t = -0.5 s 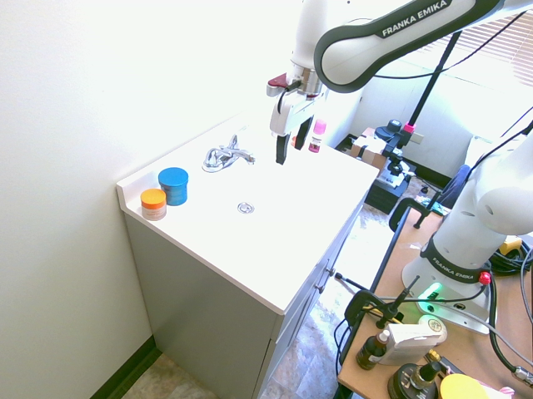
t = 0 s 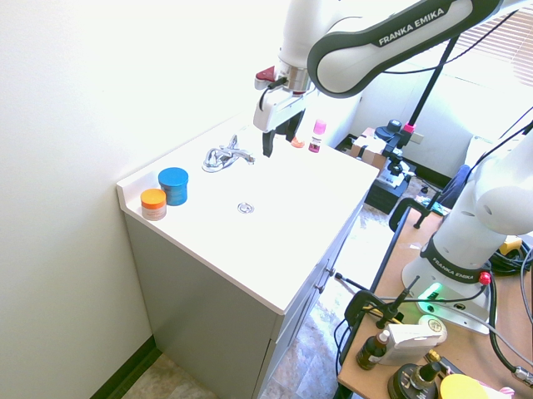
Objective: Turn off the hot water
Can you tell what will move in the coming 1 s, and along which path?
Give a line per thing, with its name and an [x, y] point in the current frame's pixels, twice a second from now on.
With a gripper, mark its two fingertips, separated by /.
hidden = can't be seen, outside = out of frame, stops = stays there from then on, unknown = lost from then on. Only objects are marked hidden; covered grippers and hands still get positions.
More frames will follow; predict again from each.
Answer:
robot gripper: [268, 156]/[289, 141] [235, 150]/[261, 135] [231, 150]/[255, 135]

